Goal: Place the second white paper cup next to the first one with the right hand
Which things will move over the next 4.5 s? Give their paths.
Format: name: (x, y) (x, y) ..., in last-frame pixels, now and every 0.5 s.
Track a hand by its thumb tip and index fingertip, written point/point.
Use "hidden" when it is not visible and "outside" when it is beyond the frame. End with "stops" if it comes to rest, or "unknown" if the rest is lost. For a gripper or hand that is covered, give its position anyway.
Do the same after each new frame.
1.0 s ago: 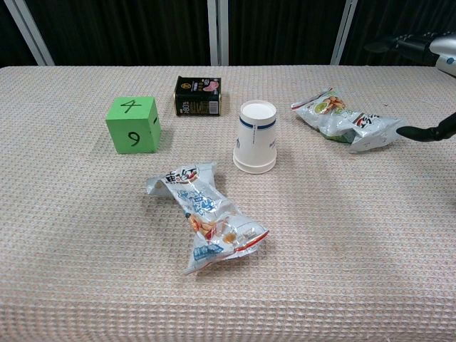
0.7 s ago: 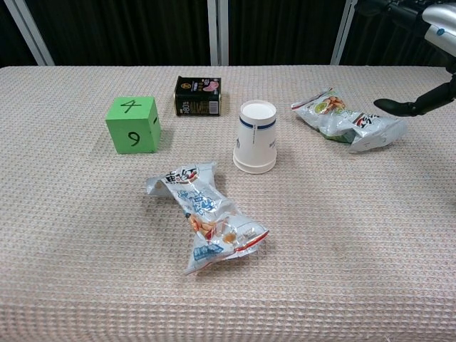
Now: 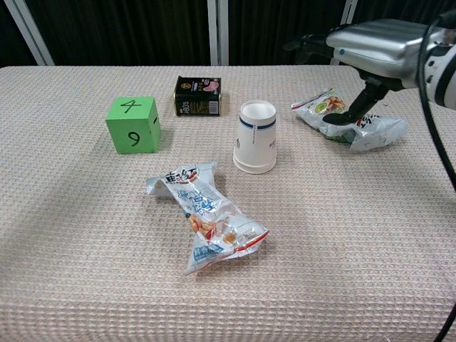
white paper cup with blue stripe: (256, 133) (256, 133) (256, 133) (256, 128) (280, 107) (322, 91) (307, 137) (299, 141) stops
right robot hand: (324, 119)/(284, 47) (275, 128)/(240, 85) (267, 125)/(242, 99) (265, 119)/(244, 96) (292, 97)/(270, 71) (340, 80)/(319, 52) (320, 127)/(301, 103) (312, 134)/(288, 103) (324, 138)/(286, 81) outside

